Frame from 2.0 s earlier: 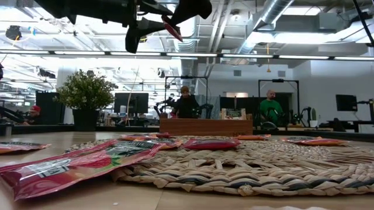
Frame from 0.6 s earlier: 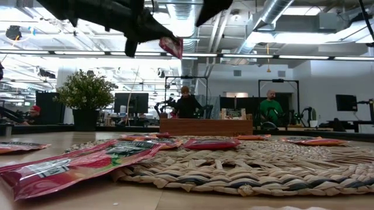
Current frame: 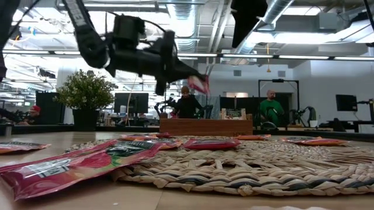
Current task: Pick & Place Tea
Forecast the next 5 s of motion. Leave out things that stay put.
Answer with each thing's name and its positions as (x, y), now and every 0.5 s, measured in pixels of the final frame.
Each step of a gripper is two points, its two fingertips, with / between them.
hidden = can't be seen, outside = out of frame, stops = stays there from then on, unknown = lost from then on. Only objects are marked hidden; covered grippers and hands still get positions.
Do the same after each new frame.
pink tea packet: (199, 84) (206, 101) (204, 107) (205, 108) (205, 110) (204, 112) (203, 118) (202, 121) stops
robot's left gripper: (198, 73)/(198, 73) (207, 90)/(207, 90) (205, 99)/(205, 99) (208, 95)/(208, 95) (207, 100)/(207, 100) (207, 100)/(207, 100) (211, 104)/(211, 104) (207, 109)/(210, 107) (194, 87)/(197, 84) (148, 91)/(150, 88) (150, 117)/(153, 116)
robot's right gripper: (235, 48)/(235, 46) (235, 47)/(236, 45) (230, 45)/(231, 44) (227, 44)/(229, 43) (226, 44)/(227, 43) (226, 44)/(227, 43) (226, 44)/(227, 43) (226, 44)/(227, 43) (227, 44)/(228, 43) (227, 44)/(227, 43) (242, 40)/(242, 39)

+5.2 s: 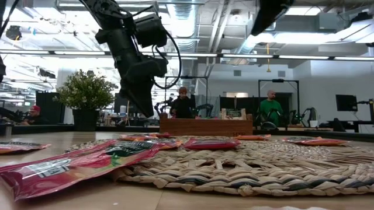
pink tea packet: (155, 135) (155, 135) (155, 135) (155, 135) (157, 134) (159, 132) (151, 134) (145, 135) stops
robot's left gripper: (151, 117)/(153, 116) (150, 123)/(152, 123) (153, 129)/(155, 128) (151, 131)/(152, 131) (150, 138)/(151, 138) (147, 140)/(149, 140) (137, 132)/(138, 133) (138, 125)/(139, 126) (133, 128)/(135, 128) (131, 139)/(133, 139) (128, 141)/(130, 143)
robot's right gripper: (252, 36)/(254, 37) (268, 24)/(270, 30) (264, 28)/(266, 34) (263, 25)/(265, 32) (262, 25)/(264, 31) stops

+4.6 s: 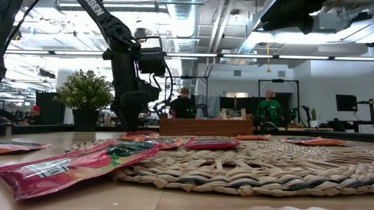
pink tea packet: (143, 134) (143, 134) (142, 134) (132, 135) (129, 136) (129, 136) (128, 136) (130, 127) (139, 104) (171, 84) (197, 91)
robot's left gripper: (130, 141)/(132, 142) (128, 141)/(130, 143) (128, 143)/(128, 143) (126, 132)/(126, 132) (122, 131)/(122, 131) (117, 131)/(121, 131) (120, 140)/(125, 141) (119, 145)/(120, 146) (122, 114)/(122, 114) (181, 63)/(181, 63) (204, 87)/(204, 87)

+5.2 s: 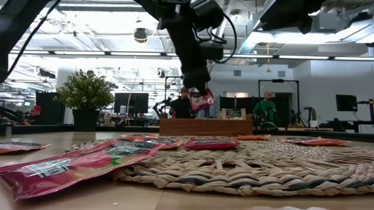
pink tea packet: (202, 100) (208, 109) (205, 116) (205, 122) stops
robot's left gripper: (205, 92)/(205, 92) (210, 104)/(210, 104) (210, 104)/(210, 104) (209, 109)/(209, 109) (211, 109)/(211, 109) (211, 109)/(211, 109) (209, 108)/(209, 108) (210, 108)/(210, 108) (211, 108)/(211, 108) (212, 107)/(212, 110) (206, 91)/(206, 100)

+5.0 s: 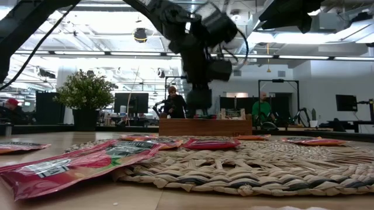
robot's left gripper: (206, 91)/(206, 100) (170, 62)/(174, 65) (162, 58)/(164, 56) (194, 101)/(191, 99) (205, 109)/(204, 106) (204, 108)/(202, 103) (206, 107)/(205, 103) (212, 105)/(212, 100) (214, 125)/(214, 124) (214, 134)/(214, 135) (209, 143)/(207, 147)
robot's right gripper: (260, 21)/(261, 28) (292, 33)/(290, 43) (321, 32)/(317, 44) (308, 34)/(303, 43) (314, 17)/(309, 25) outside outside/(320, 13) (323, 6)/(313, 19) (317, 8)/(307, 20) (315, 11)/(306, 22) (315, 12)/(306, 23)

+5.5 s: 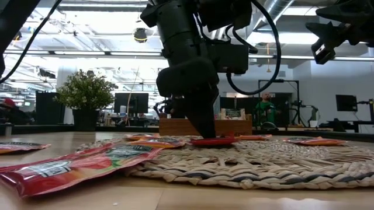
red tea packet: (214, 141) (213, 116) (212, 90) (207, 83) (205, 101) (205, 109) (205, 115) (205, 119) (205, 120) (205, 124) (205, 124)
robot's left gripper: (208, 146)/(208, 147) (207, 139)/(207, 139) (223, 57)/(223, 57) (203, 75)/(203, 75) (203, 96)/(203, 96) (205, 99)/(205, 99) (205, 108)/(205, 108) (205, 110)/(205, 110) (205, 109)/(205, 110) (203, 90)/(201, 97) (162, 58)/(160, 58)

